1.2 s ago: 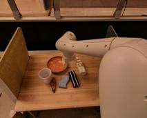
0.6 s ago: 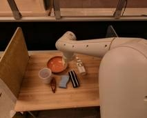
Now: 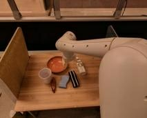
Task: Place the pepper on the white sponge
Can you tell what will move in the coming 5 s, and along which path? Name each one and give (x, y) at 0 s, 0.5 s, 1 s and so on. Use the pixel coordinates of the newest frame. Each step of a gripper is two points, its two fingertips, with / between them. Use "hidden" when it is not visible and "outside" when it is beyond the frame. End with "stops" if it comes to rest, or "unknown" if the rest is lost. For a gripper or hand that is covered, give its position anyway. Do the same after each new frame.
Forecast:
robot's right gripper: (64, 67)/(75, 62) (64, 67)/(75, 62) (63, 68)/(74, 63) (60, 72)/(71, 67) (59, 73)/(70, 68) (50, 80)/(61, 74) (47, 86)/(57, 79) (47, 86)/(57, 78) (47, 86)/(57, 78) (47, 88)/(57, 80) (46, 89)/(56, 82)

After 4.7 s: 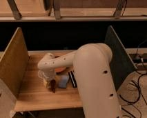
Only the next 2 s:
dark red pepper: (53, 85) (54, 85) (54, 85) (57, 82) (62, 80)
white paper cup: (45, 76) (42, 78) (40, 80) (37, 82) (34, 84)
robot's right gripper: (46, 88)/(56, 81) (46, 89)/(56, 83) (50, 86)/(53, 84) (55, 81)/(56, 81) (62, 79)/(63, 78)

